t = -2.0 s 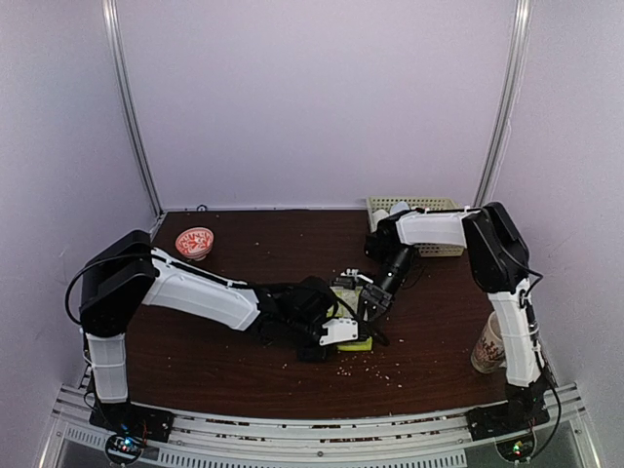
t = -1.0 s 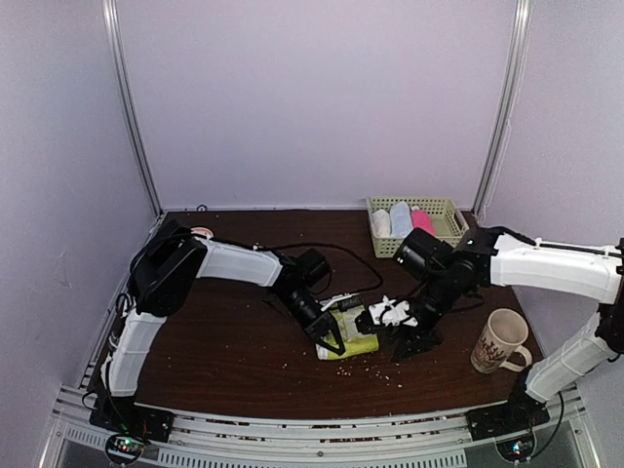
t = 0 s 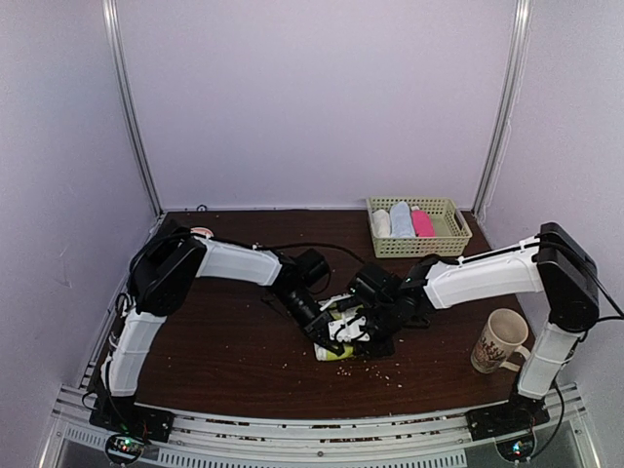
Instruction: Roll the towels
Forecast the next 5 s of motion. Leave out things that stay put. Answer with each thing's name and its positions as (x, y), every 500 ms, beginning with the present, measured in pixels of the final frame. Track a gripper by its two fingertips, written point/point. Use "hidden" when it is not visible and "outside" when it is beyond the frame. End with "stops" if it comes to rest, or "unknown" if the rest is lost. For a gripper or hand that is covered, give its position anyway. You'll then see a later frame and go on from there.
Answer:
robot's left gripper: (338, 351)/(341, 353) (309, 307)/(315, 315) (323, 312)/(328, 329) (338, 347)/(338, 359) (338, 353)/(338, 354) (342, 341)/(343, 342) (345, 342)/(345, 342) (343, 342)/(344, 342) (338, 339)/(340, 340) (302, 289)/(308, 298) (341, 322)/(343, 341)
robot's right gripper: (354, 354)/(354, 351) (352, 358)/(351, 356) (353, 354)/(353, 354) (354, 354)/(354, 354) (357, 340)/(359, 337) (381, 245)/(392, 220) (370, 316)/(366, 296) (362, 348)/(360, 324) (353, 348)/(352, 344) (351, 352)/(351, 349) (353, 352)/(353, 351)

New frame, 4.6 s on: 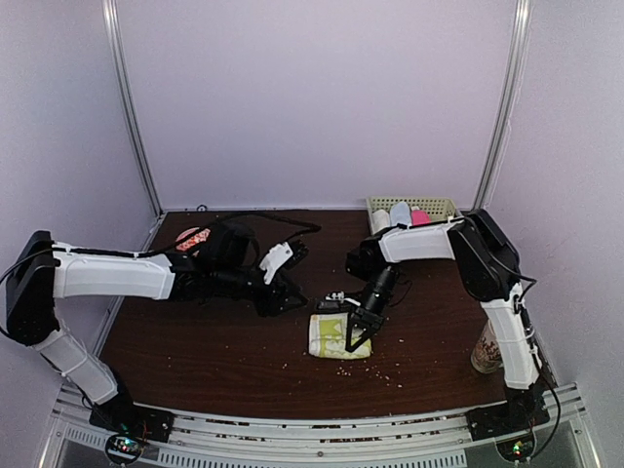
yellow-green patterned towel: (340, 336) (342, 337) (343, 338) (343, 339) (341, 335) (337, 331) (337, 332) (333, 341) (325, 352) stops
robot's left gripper: (301, 291)/(307, 303) (339, 330)/(339, 349) (336, 346)/(336, 355) (336, 349)/(336, 353) (336, 337)/(337, 339) (333, 340)/(334, 341) (333, 341)/(333, 341) (328, 338)/(333, 339) (285, 266)/(295, 270) (306, 277)/(315, 299) (322, 342)/(324, 362)
robot's right gripper: (350, 351)/(350, 350) (353, 352)/(353, 351) (354, 352)/(354, 351) (360, 293)/(362, 287) (368, 241)/(368, 232) (359, 337)/(356, 317) (348, 346)/(344, 324) (343, 347)/(341, 340) (337, 362)/(335, 358) stops

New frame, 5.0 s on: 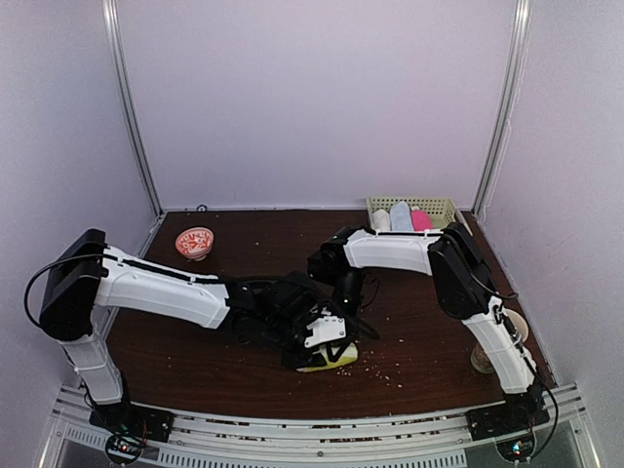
yellow-green patterned towel: (326, 352) (328, 347) (331, 343) (333, 339) (333, 340) (333, 341) (333, 344) (329, 352) (331, 353) (332, 354) (338, 355)
robot's left gripper: (322, 344)/(324, 364) (321, 353)/(322, 363) (322, 351)/(323, 356) (331, 344)/(331, 346) (329, 344)/(330, 344) (329, 344)/(329, 344) (326, 342)/(329, 343) (299, 296)/(307, 304) (298, 291)/(304, 311) (318, 339)/(320, 359) (317, 348)/(319, 362)
robot's right gripper: (334, 362)/(334, 358) (334, 362)/(335, 358) (350, 336)/(349, 325) (385, 255)/(386, 243) (381, 302)/(375, 280) (354, 347)/(348, 320) (342, 350)/(339, 337) (341, 359)/(338, 352) (340, 359)/(339, 355) stops

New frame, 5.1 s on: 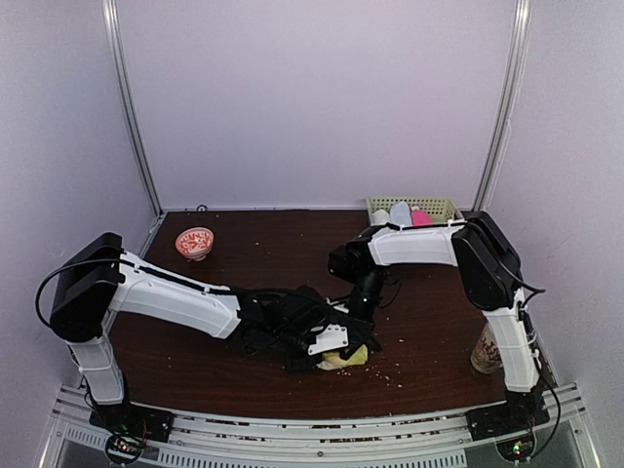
yellow-green patterned towel: (339, 355) (337, 349) (334, 347) (332, 345) (329, 343) (329, 335) (351, 299) (401, 206) (424, 214) (441, 221) (441, 224)
robot's left gripper: (319, 350)/(320, 358) (320, 346)/(321, 353) (315, 338)/(317, 340) (316, 342)/(317, 343) (315, 342)/(316, 342) (309, 336)/(313, 337) (279, 268)/(289, 273) (277, 273)/(286, 278) stops
robot's right gripper: (345, 358)/(345, 353) (375, 299)/(375, 290) (376, 298)/(373, 282) (348, 340)/(344, 315) (339, 352)/(332, 328) (332, 342)/(330, 333) (350, 306)/(350, 299) (407, 199)/(412, 197) (438, 217)/(444, 217) (440, 223)/(445, 224) (439, 225)/(445, 226)

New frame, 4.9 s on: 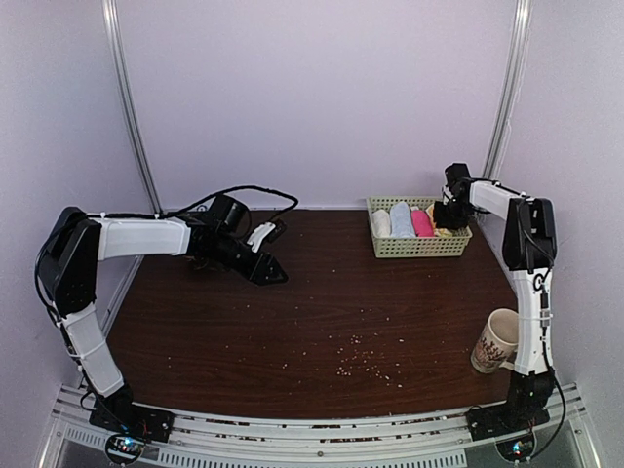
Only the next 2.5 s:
robot's left gripper: (278, 275)/(286, 280) (278, 275)/(287, 280) (279, 277)/(287, 282) (280, 277)/(287, 282) (269, 269)/(277, 274) (218, 161)/(249, 176)
robot's right gripper: (440, 225)/(445, 226) (437, 227)/(448, 229) (437, 224)/(452, 227) (440, 219)/(456, 221) (436, 189)/(465, 193) (476, 127)/(510, 132)

